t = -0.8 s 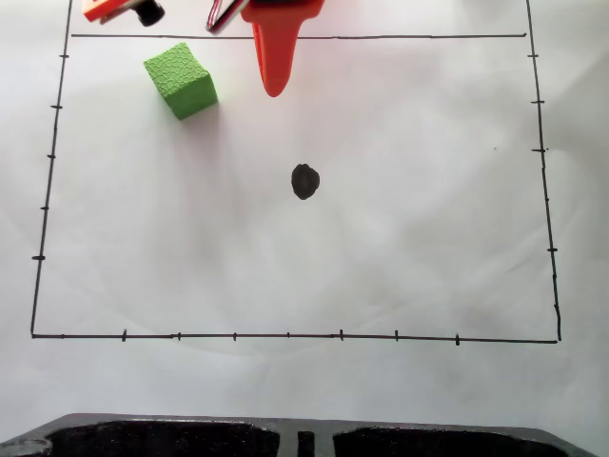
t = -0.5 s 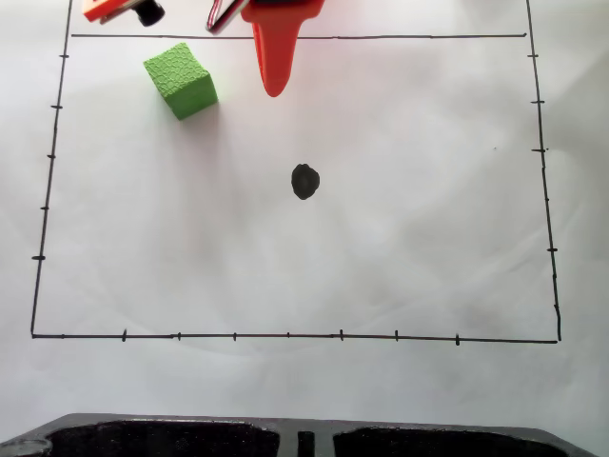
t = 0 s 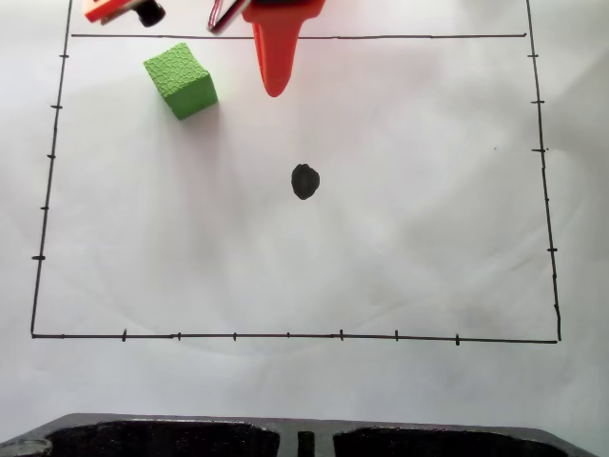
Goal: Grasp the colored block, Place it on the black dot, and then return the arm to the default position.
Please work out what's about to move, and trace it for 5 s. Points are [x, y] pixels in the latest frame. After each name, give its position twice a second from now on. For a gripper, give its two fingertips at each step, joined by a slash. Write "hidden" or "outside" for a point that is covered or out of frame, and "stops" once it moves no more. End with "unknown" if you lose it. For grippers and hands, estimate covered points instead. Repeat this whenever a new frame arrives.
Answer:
green cube: [181, 81] [181, 81] [181, 81] [181, 81] [181, 81] [181, 81] [181, 81] [181, 81] [179, 77] [176, 72] [213, 98]
orange robot gripper: [274, 94]/[274, 88] [284, 95]/[284, 88] [272, 63]/[271, 56] [245, 24]/[242, 12] [212, 37]/[203, 8] [179, 50]/[164, 4] [194, 82]/[165, 27] [209, 113]/[167, 50] [205, 110]/[167, 53] [197, 99]/[166, 51] [230, 127]/[206, 77]

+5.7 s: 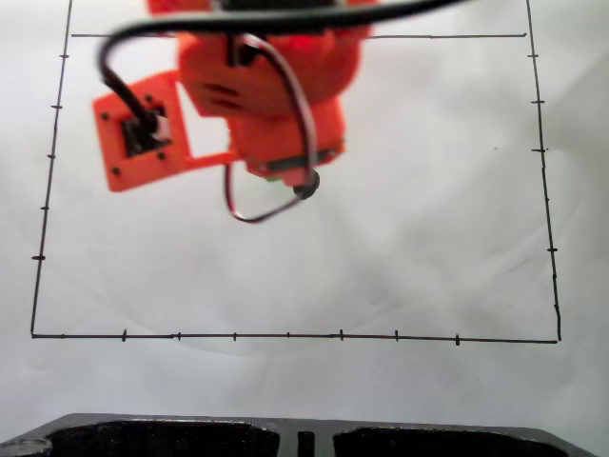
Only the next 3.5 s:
green cube: [286, 149] hidden [305, 175] stops
orange robot gripper: [296, 184]/[283, 129] [310, 199]/[298, 149] [319, 220]/[300, 146] [305, 174]/[289, 111] [275, 82]/[272, 58] [260, 60]/[261, 52] [255, 84]/[256, 77] [252, 99]/[253, 91]

